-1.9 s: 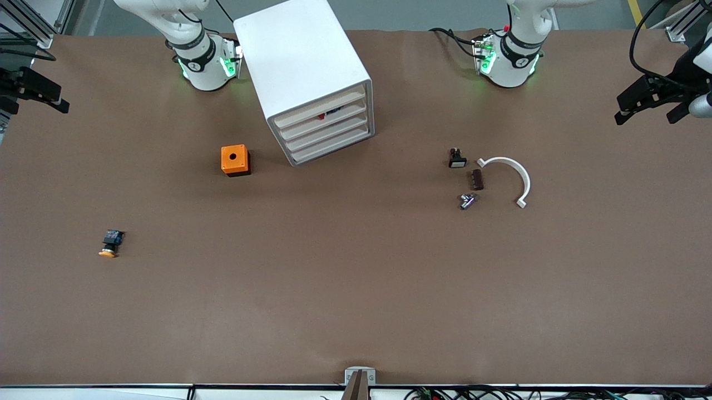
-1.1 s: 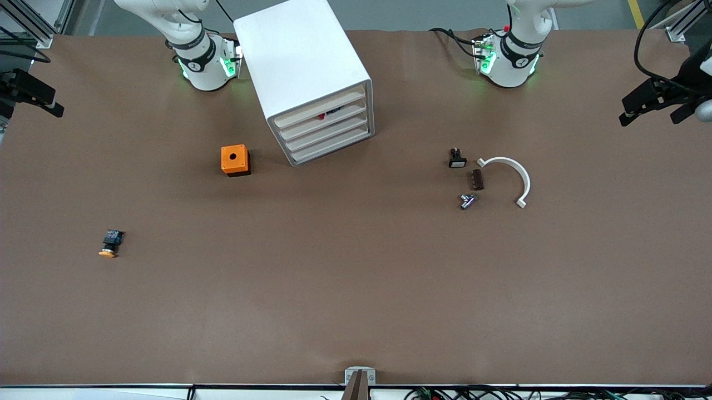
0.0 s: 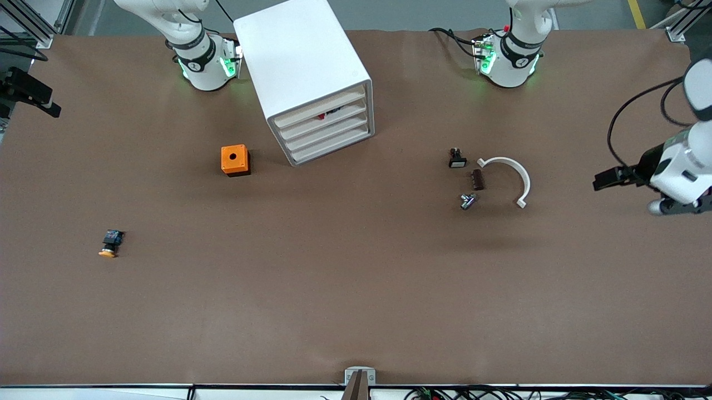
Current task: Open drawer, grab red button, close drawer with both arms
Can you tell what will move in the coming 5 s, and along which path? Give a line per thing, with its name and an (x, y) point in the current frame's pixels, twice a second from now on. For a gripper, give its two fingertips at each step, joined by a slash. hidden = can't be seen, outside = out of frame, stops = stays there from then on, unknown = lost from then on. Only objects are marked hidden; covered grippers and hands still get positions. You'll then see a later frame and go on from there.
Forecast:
robot's left gripper: (596, 187)/(635, 183) (564, 218)/(598, 211) (537, 219)/(569, 205) (519, 204)/(547, 181) (483, 199)/(498, 167) (449, 193)/(456, 161) (415, 184)/(417, 154) (384, 162)/(384, 137) (363, 141)/(362, 129) (359, 127)/(358, 117) (358, 108)/(357, 99)
robot's right gripper: (10, 114)/(58, 113) (11, 117)/(58, 117) (57, 162)/(96, 162) (49, 163)/(89, 164) (50, 166)/(90, 167) (50, 166)/(89, 167) (51, 166)/(91, 167) (54, 166)/(93, 167) (61, 166)/(100, 168) (67, 165)/(106, 169) (80, 163)/(119, 172)

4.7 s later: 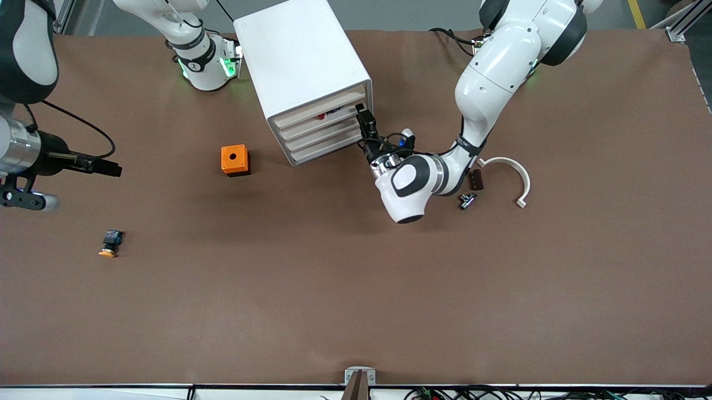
white cabinet drawer: (311, 84) (311, 84) (311, 84) (313, 87) (320, 108) (323, 118) (326, 127) (329, 136) stops
red push button: (330, 111) (330, 111) (330, 111) (331, 112) (335, 122) (340, 133) (344, 143) (348, 152) stops
robot's left gripper: (358, 113)/(358, 104) (358, 107)/(358, 101) (358, 106)/(358, 103) (358, 107)/(358, 104) (365, 122)/(365, 119) (370, 133)/(370, 131) (378, 146)/(378, 144) (378, 156)/(378, 146) (387, 177)/(392, 155) (405, 193)/(417, 167) (423, 219)/(442, 192)
robot's right gripper: (80, 164)/(119, 171) (79, 163)/(117, 172) (91, 161)/(128, 173) (111, 158)/(146, 175) (162, 159)/(194, 180) (249, 153)/(275, 177) (318, 151)/(343, 172) (342, 142)/(365, 163) stops

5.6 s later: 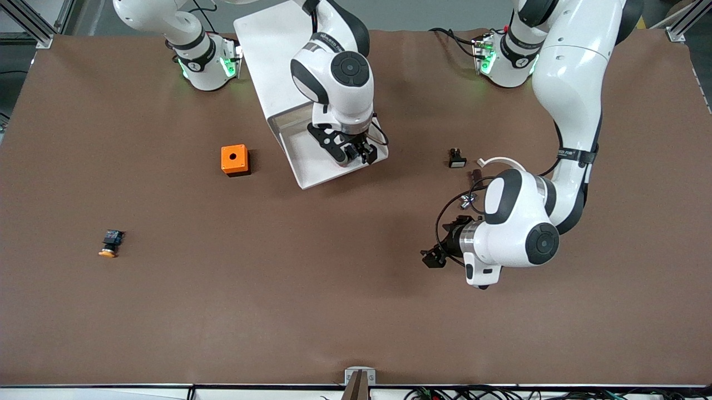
white cabinet drawer: (329, 136) (329, 136) (329, 136) (329, 136) (329, 136) (329, 136) (329, 136) (329, 136) (328, 133) (324, 124) (321, 115)
red push button: (348, 152) (348, 154) (348, 154) (336, 160) (272, 195) (191, 237) (145, 248) stops
robot's left gripper: (424, 254)/(444, 229) (420, 264)/(443, 243) (393, 246)/(421, 229) (367, 225)/(396, 210) (358, 216)/(387, 203) (355, 210)/(385, 200) (348, 203)/(379, 194) (340, 192)/(371, 185) (331, 182)/(362, 175) (315, 160)/(346, 157) (313, 158)/(344, 154)
robot's right gripper: (344, 138)/(365, 159) (349, 139)/(366, 156) (354, 144)/(363, 153) (348, 145)/(358, 154) (281, 182)/(294, 190) (187, 224)/(201, 229) (145, 236)/(158, 238) (139, 233)/(151, 234) (141, 237)/(153, 237) (139, 234)/(152, 235) (125, 232)/(153, 233)

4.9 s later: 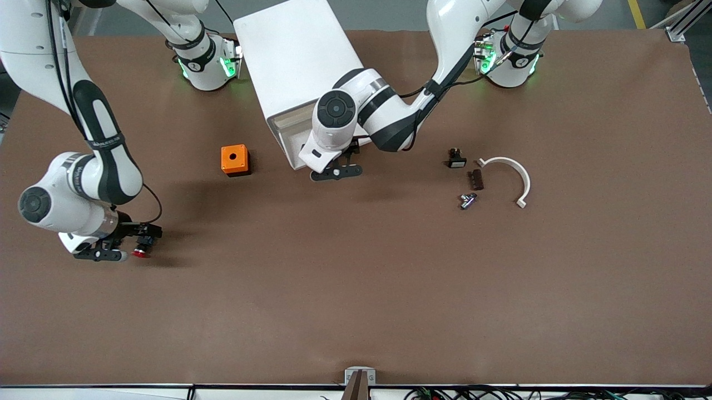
white cabinet drawer: (322, 117) (319, 110) (316, 99) (313, 90) (312, 85) stops
robot's left gripper: (313, 158)/(344, 154) (308, 152)/(338, 147) (305, 144)/(334, 139) (299, 137)/(328, 131) (294, 131)/(323, 125) (294, 131)/(323, 125) (307, 158)/(337, 149) (350, 189)/(380, 177) (391, 197)/(422, 183) (421, 203)/(451, 185) (458, 184)/(494, 175)
robot's right gripper: (132, 233)/(158, 234) (95, 226)/(127, 227) (49, 197)/(87, 198) (31, 166)/(73, 170) (25, 162)/(68, 166) (7, 158)/(53, 162) (2, 139)/(51, 142) (0, 116)/(48, 121) (6, 121)/(51, 126) (18, 102)/(62, 105) (18, 105)/(63, 108)

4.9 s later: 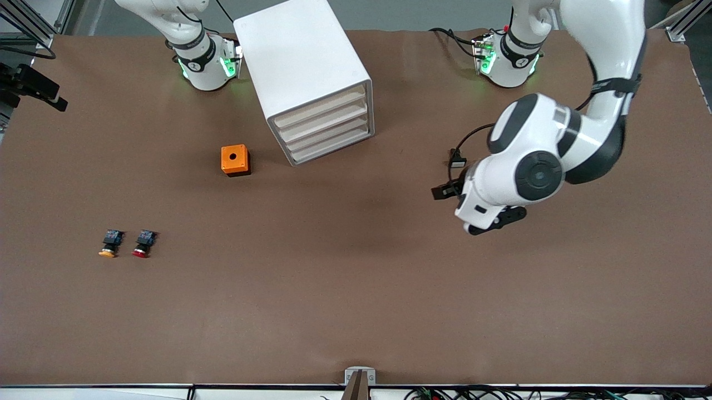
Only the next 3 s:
robot's left gripper: (441, 189)/(475, 178) (508, 172)/(547, 166) (548, 155)/(588, 151) (567, 143)/(606, 139) (604, 138)/(646, 134) (613, 117)/(659, 114) (613, 110)/(660, 107)

